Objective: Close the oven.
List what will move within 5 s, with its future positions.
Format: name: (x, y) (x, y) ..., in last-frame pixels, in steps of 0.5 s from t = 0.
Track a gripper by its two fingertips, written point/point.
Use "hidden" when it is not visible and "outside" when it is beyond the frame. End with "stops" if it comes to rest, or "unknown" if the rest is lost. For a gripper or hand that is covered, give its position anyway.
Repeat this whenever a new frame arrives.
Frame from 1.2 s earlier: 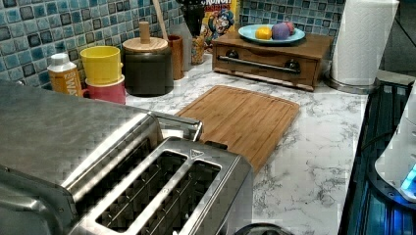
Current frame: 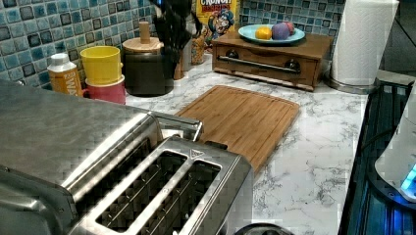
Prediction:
toaster oven door: (130, 133) (130, 133) (130, 133) (130, 133) (130, 133) (130, 133) (129, 131) (128, 125) (126, 119) (112, 116) (103, 116)
black robot gripper: (168, 77)/(172, 77) (161, 94)/(165, 94) (155, 111)/(158, 112) (154, 120)/(158, 122) (156, 124)/(161, 125) (155, 126)/(161, 128) (152, 123)/(158, 124) (145, 117)/(150, 118) (137, 110)/(143, 112) (107, 105)/(114, 107) (87, 103)/(94, 104)

